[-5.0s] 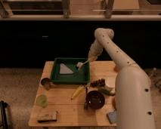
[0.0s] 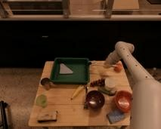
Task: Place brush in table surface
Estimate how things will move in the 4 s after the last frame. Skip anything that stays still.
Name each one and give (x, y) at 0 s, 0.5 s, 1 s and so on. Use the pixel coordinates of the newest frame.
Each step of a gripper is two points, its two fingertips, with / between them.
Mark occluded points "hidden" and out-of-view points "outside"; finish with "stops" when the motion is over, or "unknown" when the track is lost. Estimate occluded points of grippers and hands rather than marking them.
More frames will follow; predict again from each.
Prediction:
white dish brush with black bristles: (102, 64) (102, 64) (102, 64) (102, 64) (103, 69) (103, 71) (102, 72) stops
robot's right gripper: (104, 66)/(104, 65) (104, 66)/(104, 64) (104, 67)/(104, 64) (105, 66)/(105, 65) (107, 69)/(107, 68) (108, 71)/(108, 70) (107, 72)/(106, 71) (108, 76)/(105, 68) (108, 77)/(105, 65)

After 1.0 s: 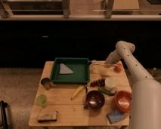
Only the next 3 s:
white dish brush with black bristles: (102, 64) (102, 64) (103, 69) (103, 71) (102, 72) stops
robot's right gripper: (104, 67)/(104, 64) (105, 66)/(105, 65) (107, 69)/(107, 68) (108, 71)/(108, 70) (107, 72)/(106, 71) (108, 76)/(105, 68) (108, 77)/(105, 65)

